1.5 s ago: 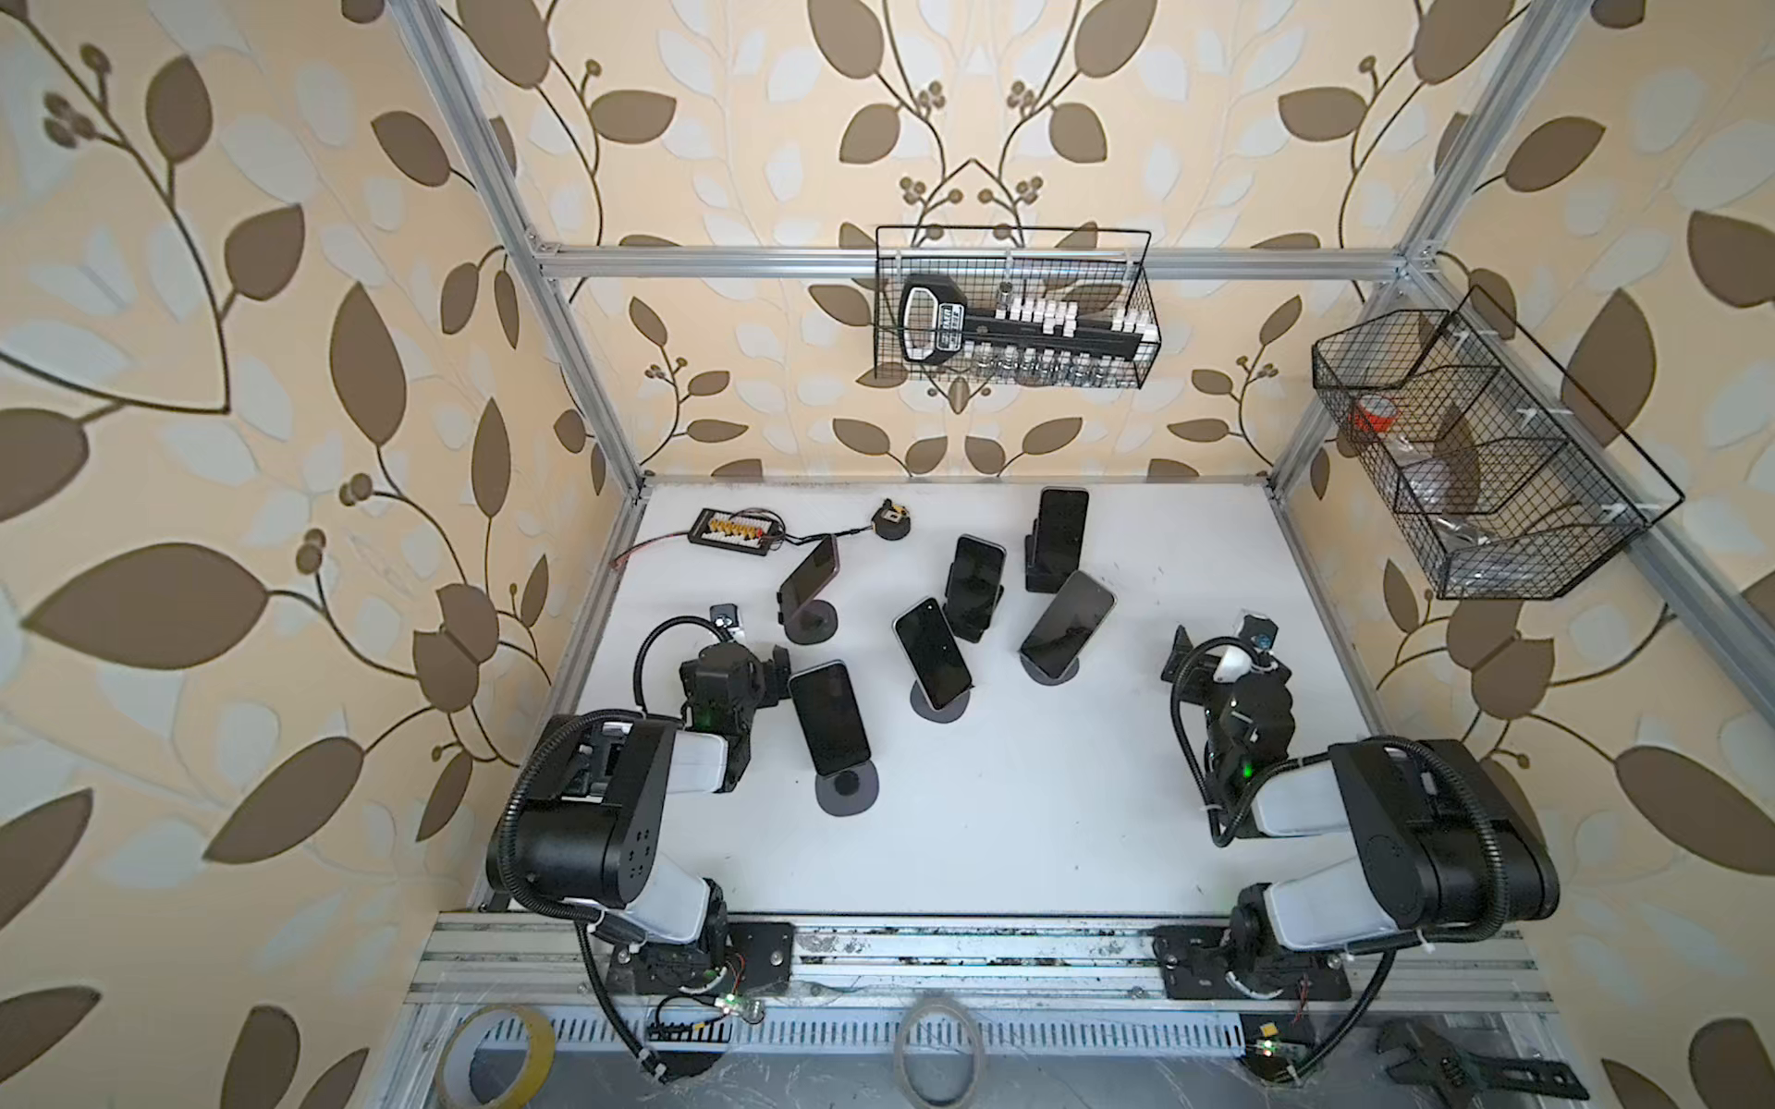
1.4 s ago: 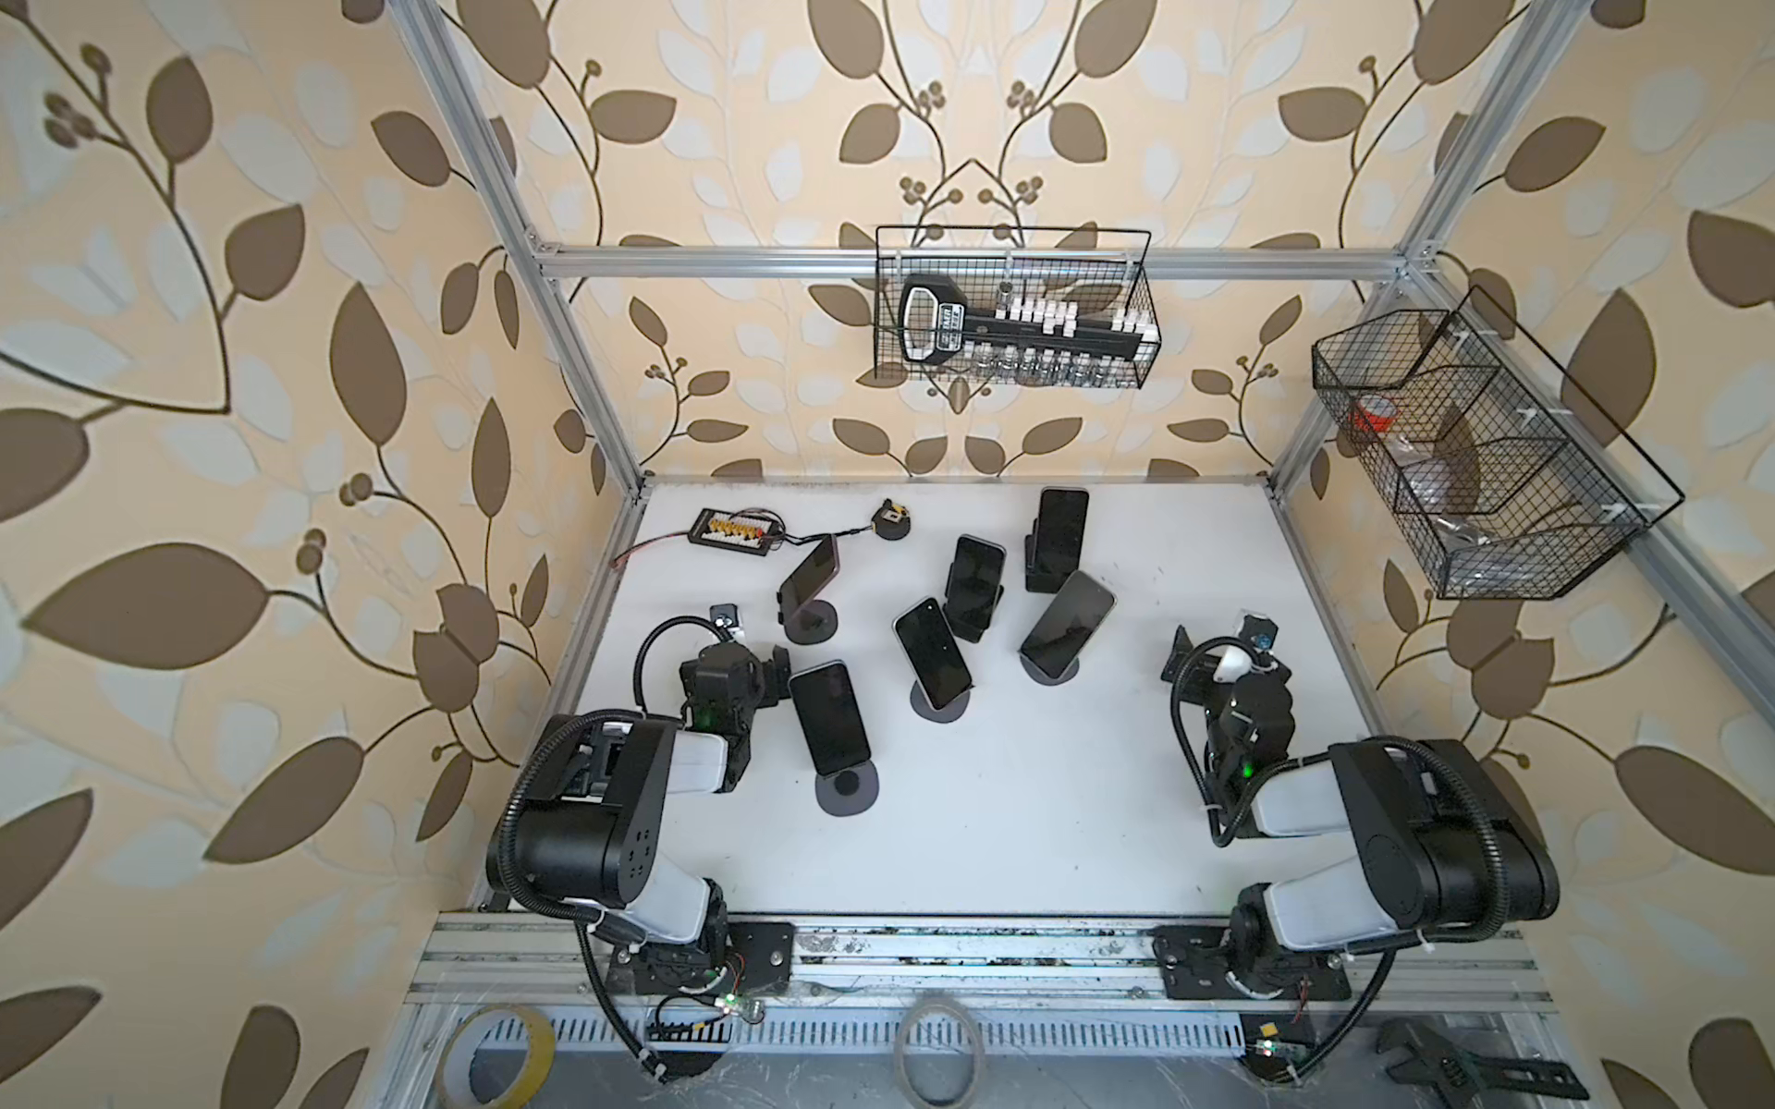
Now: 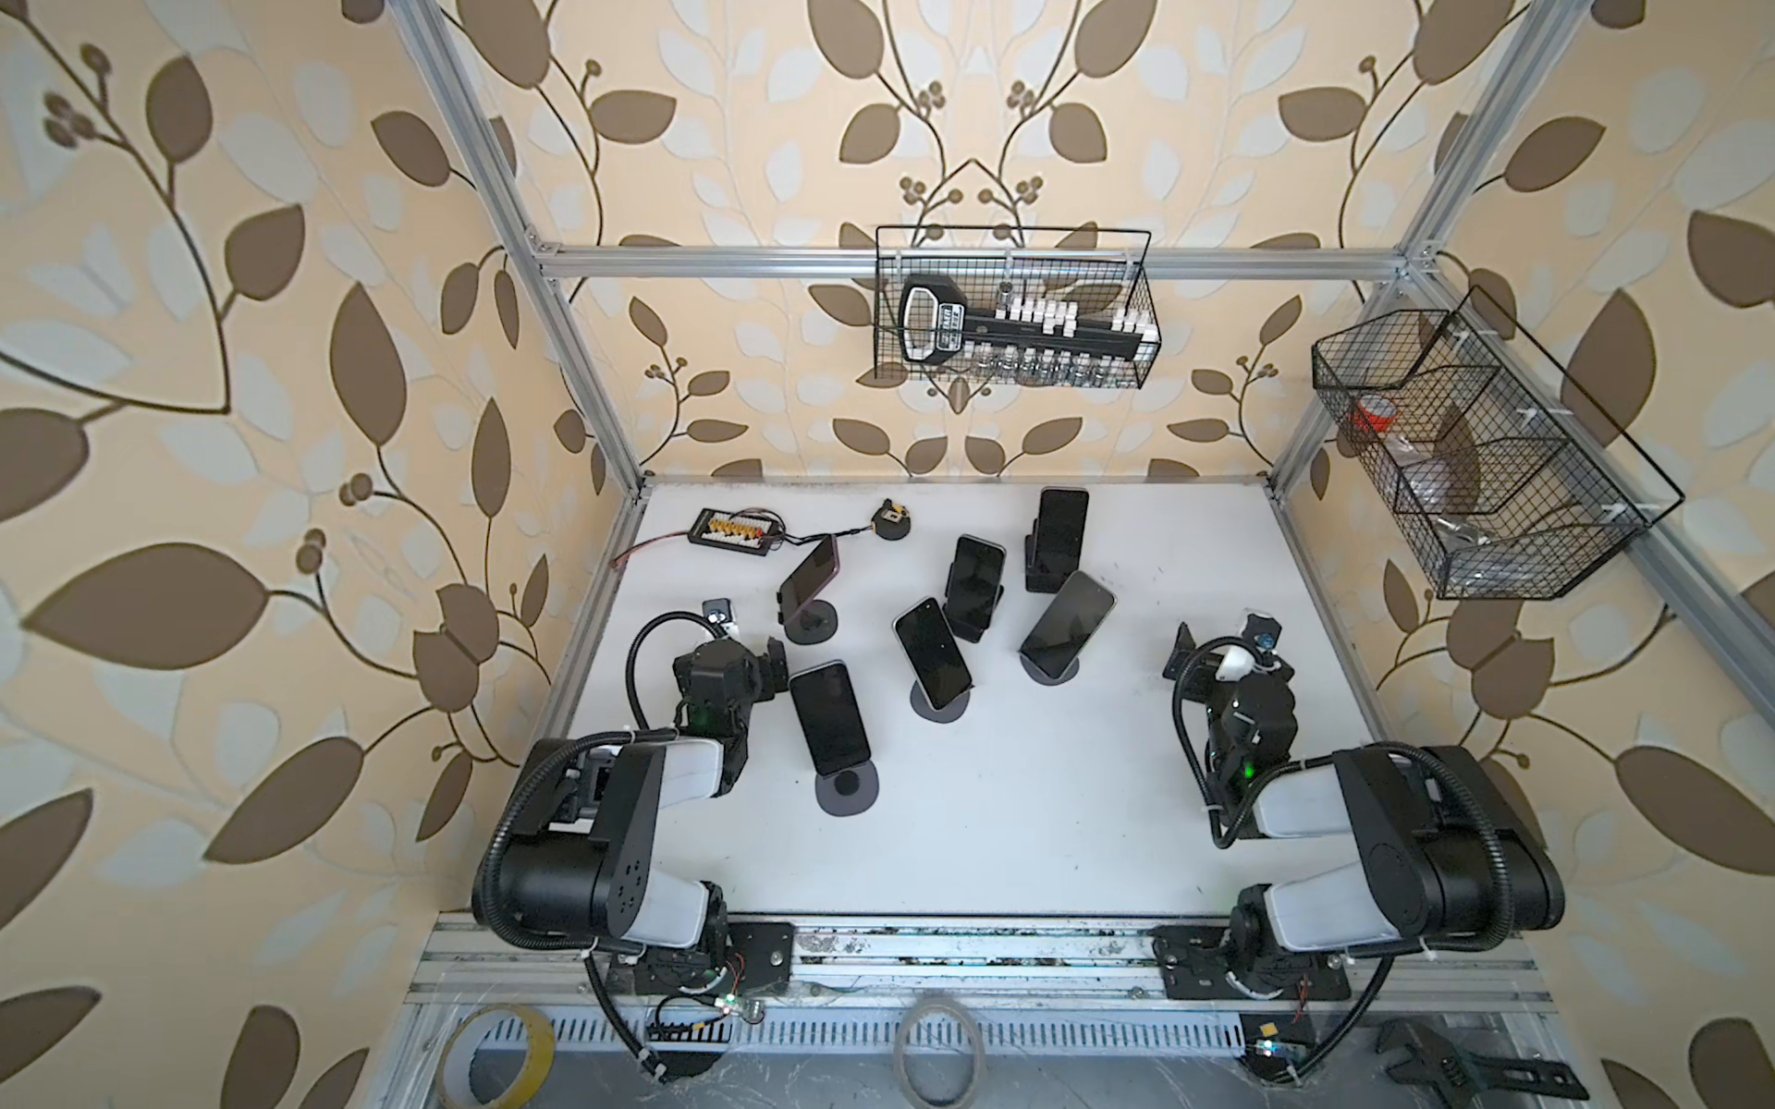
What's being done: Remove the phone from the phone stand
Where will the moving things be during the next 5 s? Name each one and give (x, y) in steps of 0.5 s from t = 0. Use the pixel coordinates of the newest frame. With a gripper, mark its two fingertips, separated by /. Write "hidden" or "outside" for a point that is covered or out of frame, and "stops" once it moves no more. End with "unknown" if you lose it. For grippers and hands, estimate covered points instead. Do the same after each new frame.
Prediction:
robot's left gripper: (702, 654)/(769, 644) (674, 646)/(743, 627) (645, 601)/(720, 576) (681, 535)/(763, 540) (763, 573)/(831, 620) (799, 582)/(857, 650) (819, 596)/(874, 666) (828, 604)/(882, 672) stops
robot's right gripper: (1183, 627)/(1254, 642) (1188, 611)/(1261, 626) (1181, 575)/(1251, 591) (1114, 570)/(1171, 575) (1001, 655)/(1049, 628) (947, 708)/(988, 663) (911, 670)/(967, 628) (904, 654)/(963, 618) (911, 653)/(968, 619) (904, 654)/(961, 619) (903, 664)/(958, 629)

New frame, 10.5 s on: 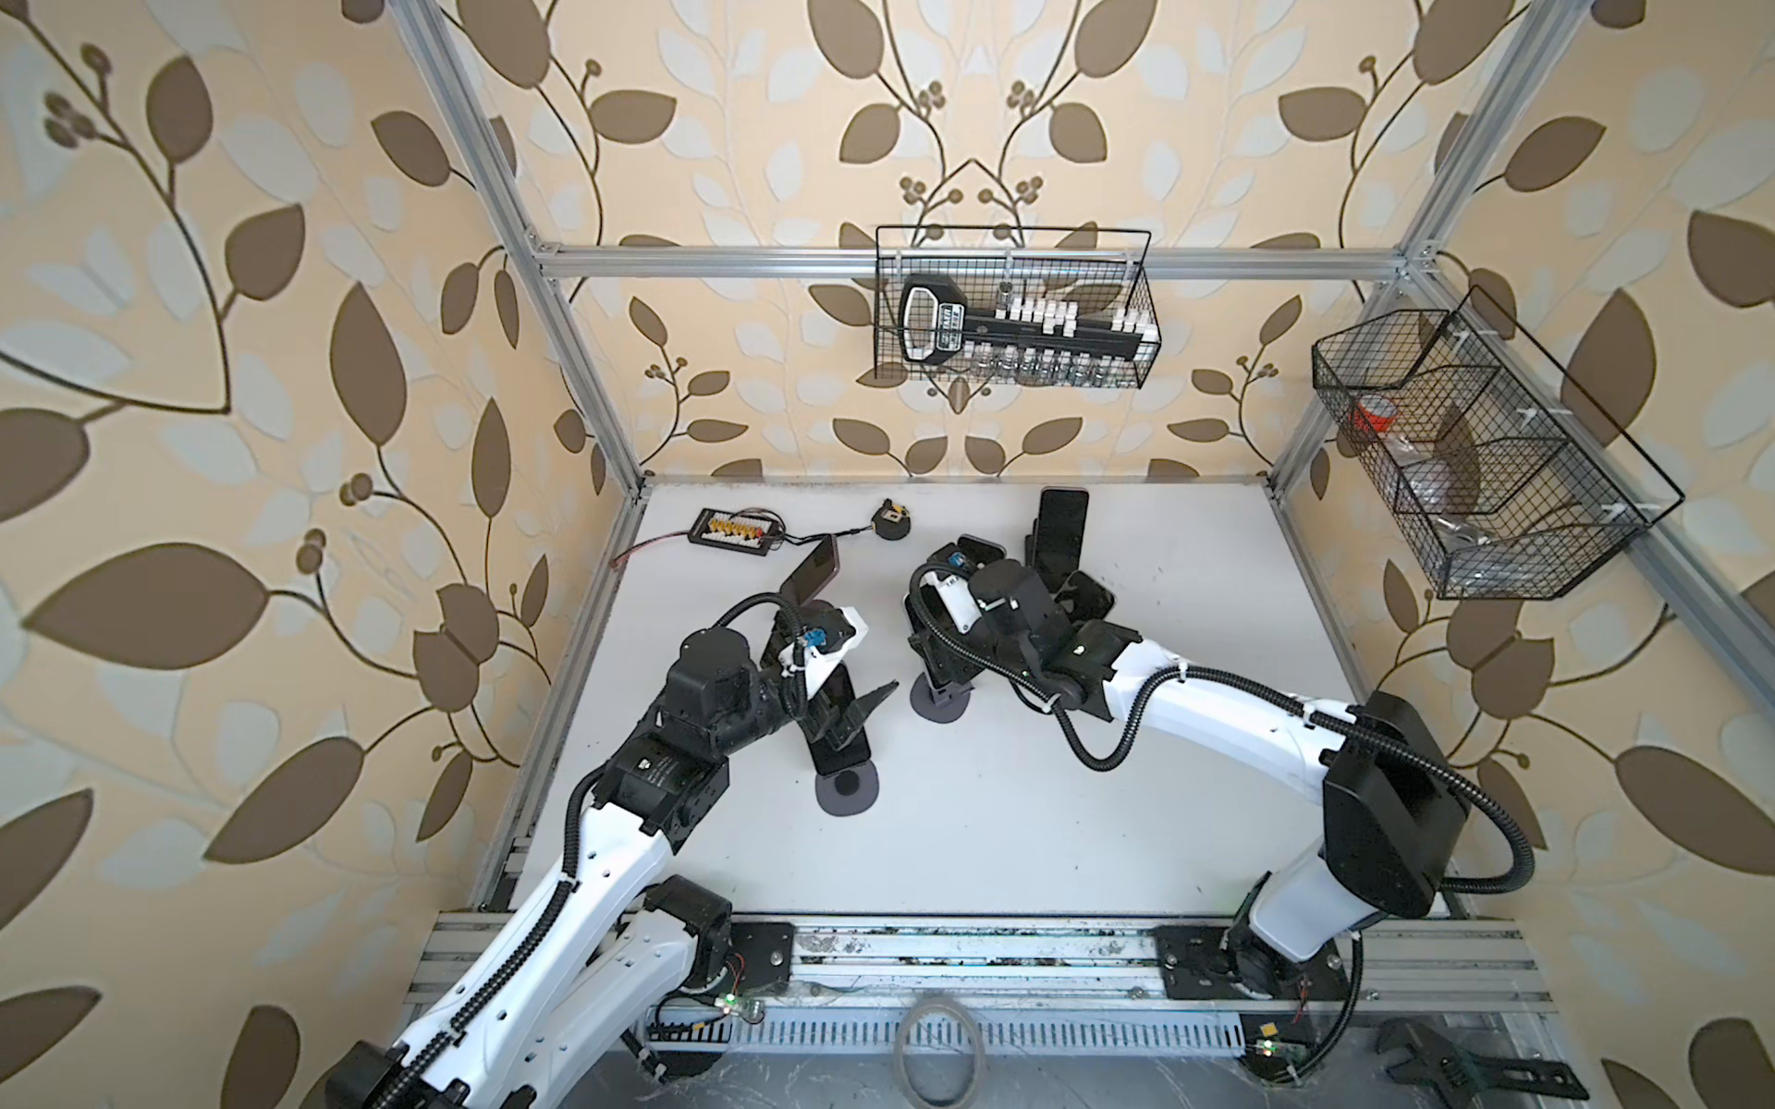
black phone: (940, 640) (987, 659) (1070, 680) (1173, 630) (1189, 638) (1196, 637) (1190, 621) (1177, 612) stops
robot's left gripper: (846, 617)/(894, 684) (910, 609)/(953, 678) (977, 591)/(1015, 663) (1021, 561)/(1060, 624) (1060, 639)/(1089, 715) (1064, 658)/(1097, 740) (1058, 647)/(1094, 728) (1057, 648)/(1091, 730) (1085, 648)/(1118, 727) (1099, 644)/(1137, 716) (1082, 661)/(1121, 731)
robot's right gripper: (914, 640)/(954, 612) (963, 663)/(1005, 637) (1033, 680)/(1079, 657) (1154, 623)/(1207, 622) (1159, 631)/(1210, 635) (1179, 634)/(1227, 644) (1167, 609)/(1212, 619) (1156, 608)/(1199, 618) (1151, 603)/(1194, 612) stops

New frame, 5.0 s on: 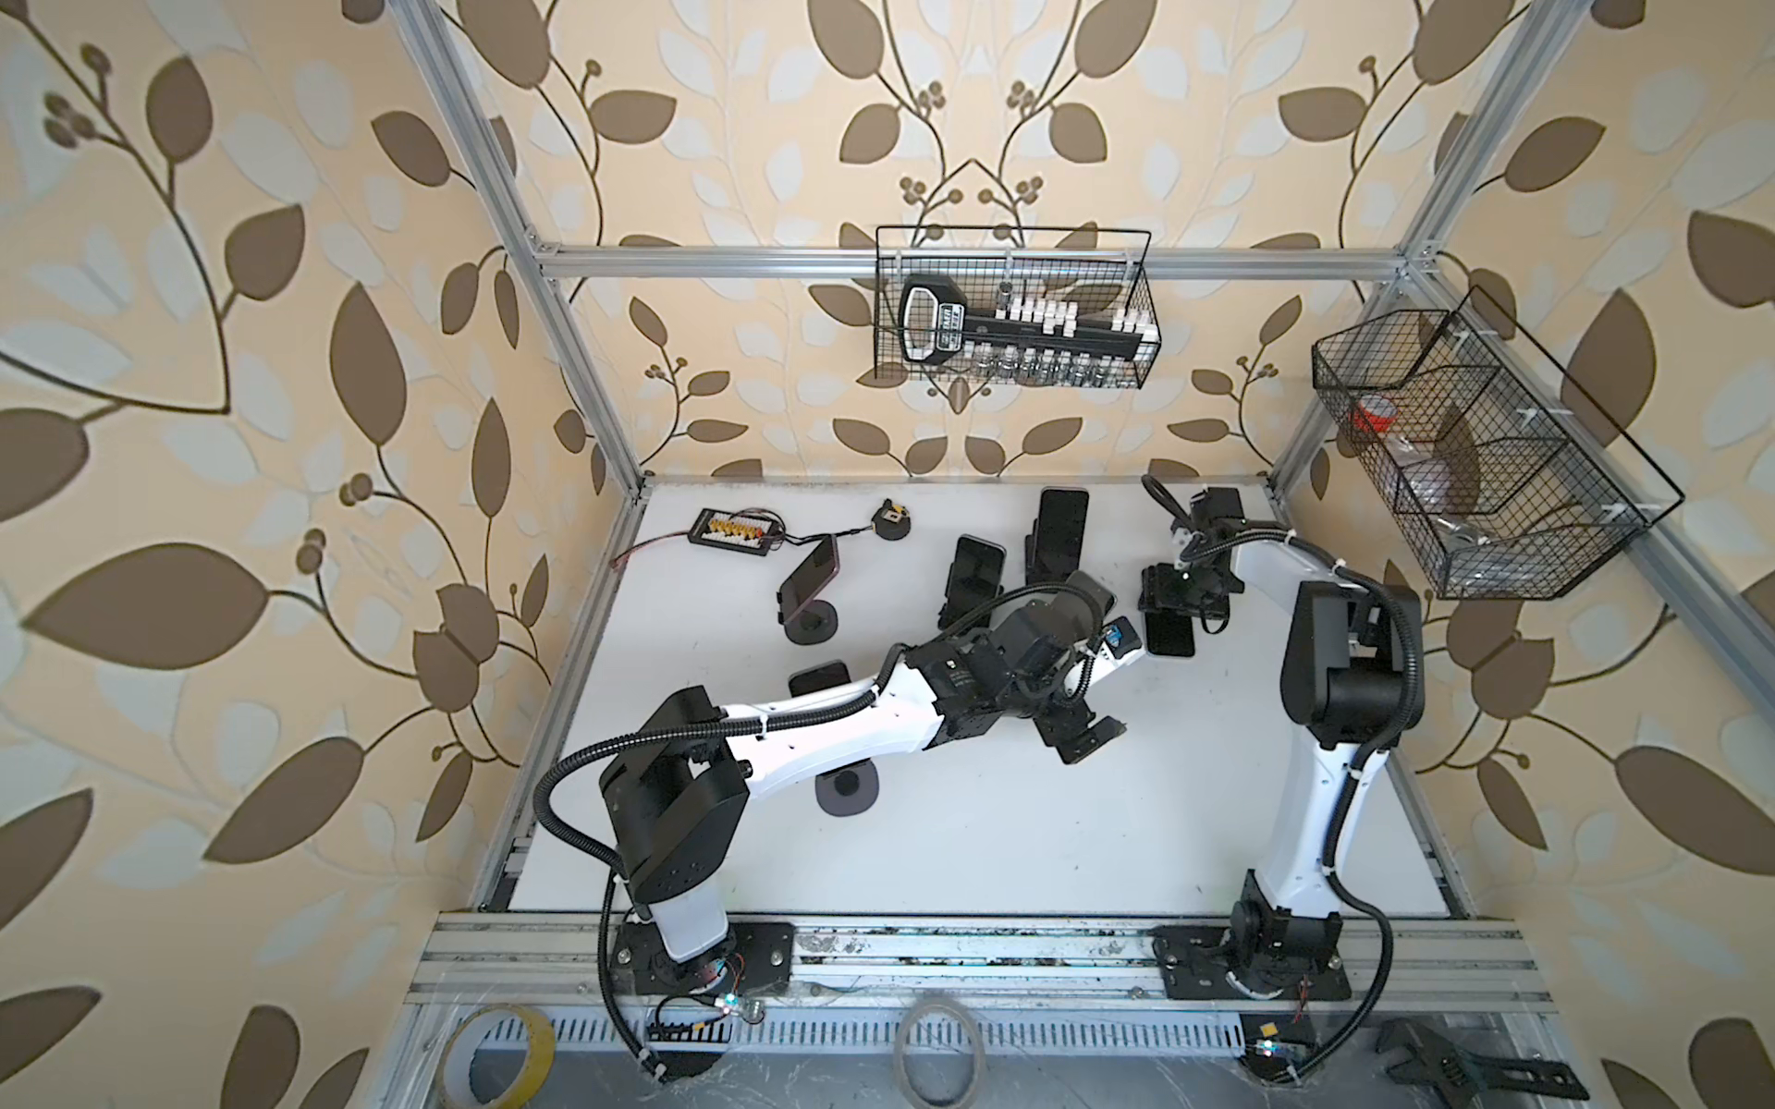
robot's left gripper: (1082, 661)/(1121, 731) (1082, 660)/(1121, 730) (1080, 661)/(1119, 731) (1079, 662)/(1118, 732) (1079, 657)/(1118, 728) (1072, 649)/(1112, 721) (1067, 646)/(1108, 717) (1065, 643)/(1106, 714) (1065, 643)/(1106, 714) (1063, 641)/(1105, 711) (1035, 616)/(1088, 685)
robot's right gripper: (1144, 606)/(1186, 611) (1143, 602)/(1184, 607) (1142, 599)/(1185, 604) (1140, 597)/(1187, 603) (1140, 579)/(1191, 587) (1156, 545)/(1209, 555) (1156, 519)/(1204, 532) (1155, 512)/(1198, 533) (1163, 495)/(1203, 519) (1147, 487)/(1190, 503) (1119, 491)/(1159, 498)

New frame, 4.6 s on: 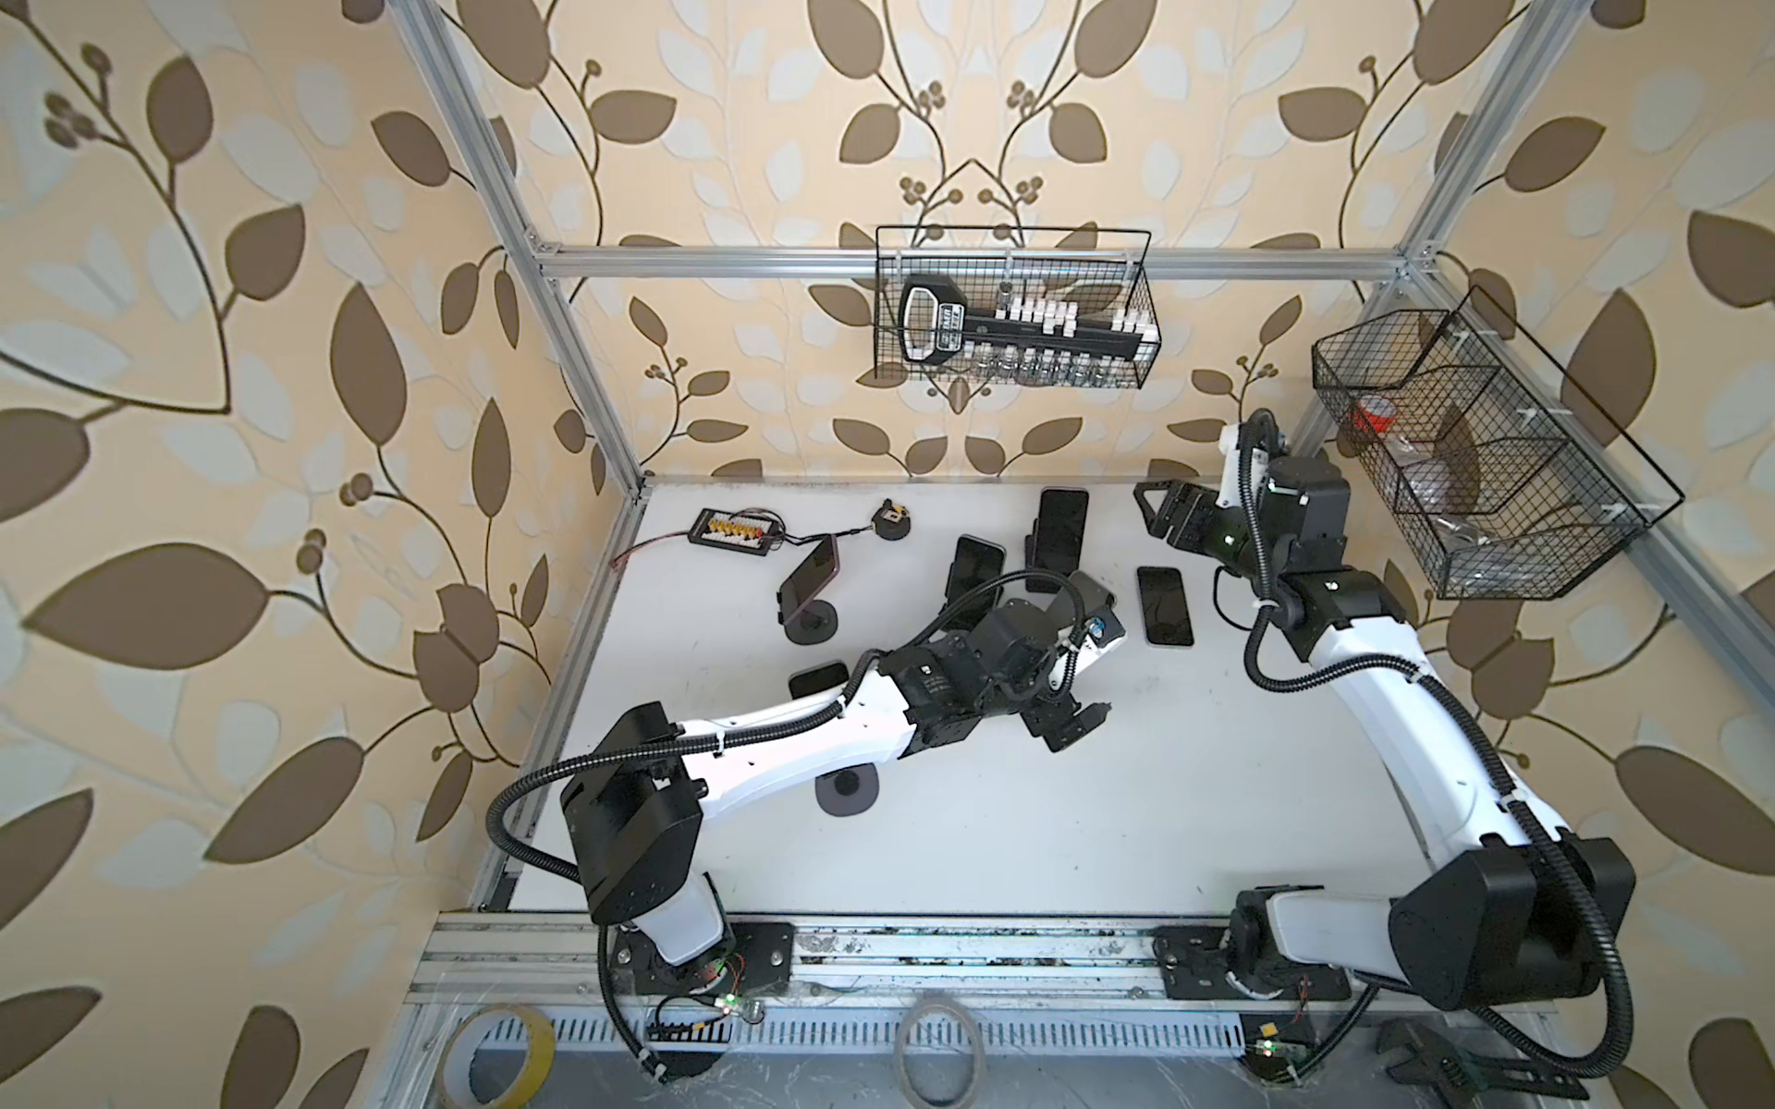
grey-purple phone stand with round base: hidden hidden hidden (940, 682) (940, 682) (940, 682) (940, 682) (939, 682) (930, 677) (914, 663) (887, 624)
robot's left gripper: (1062, 638)/(1105, 709) (1026, 613)/(1080, 681) (949, 622)/(1014, 682) (870, 648)/(945, 692) (834, 672)/(911, 709) (812, 674)/(891, 706) (803, 675)/(883, 705) (811, 669)/(889, 701) (801, 668)/(880, 700) stops
robot's right gripper: (1139, 488)/(1183, 501) (1111, 495)/(1151, 502) (1046, 550)/(1086, 547) (972, 626)/(1013, 606) (938, 658)/(981, 635) (909, 653)/(955, 628) (911, 661)/(958, 636) (909, 665)/(950, 643) (912, 663)/(947, 645) (894, 642)/(927, 627) (867, 599)/(900, 586)

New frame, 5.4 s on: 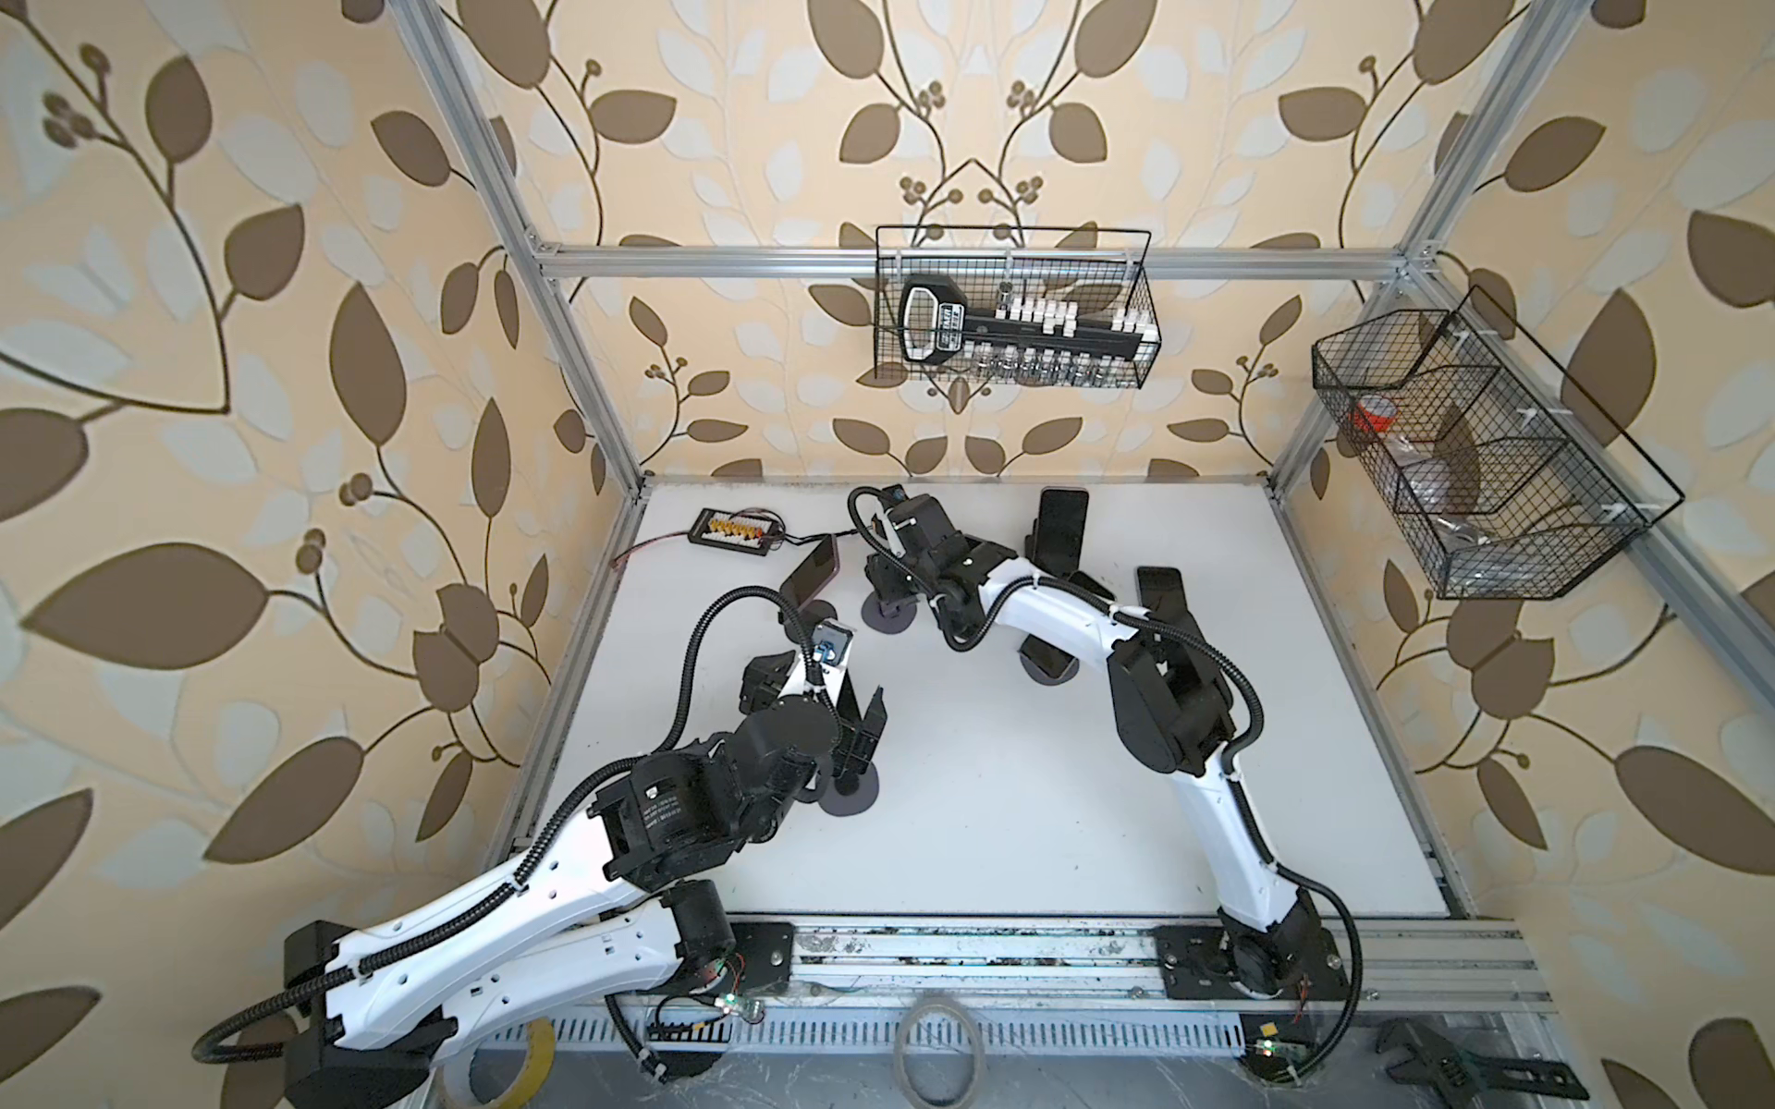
robot's left gripper: (797, 657)/(877, 693) (790, 657)/(871, 692) (778, 659)/(860, 693) (799, 653)/(880, 689) (768, 677)/(854, 692) (695, 727)/(784, 716) (695, 735)/(784, 732) (700, 758)/(785, 756) (688, 770)/(770, 765) (705, 772)/(785, 774) (708, 772)/(786, 775)
robot's right gripper: (869, 569)/(902, 559) (860, 566)/(909, 551) (870, 525)/(924, 509) (897, 593)/(952, 576) (893, 664)/(946, 645) (838, 719)/(897, 693) (819, 711)/(883, 686) (792, 706)/(859, 682) stops

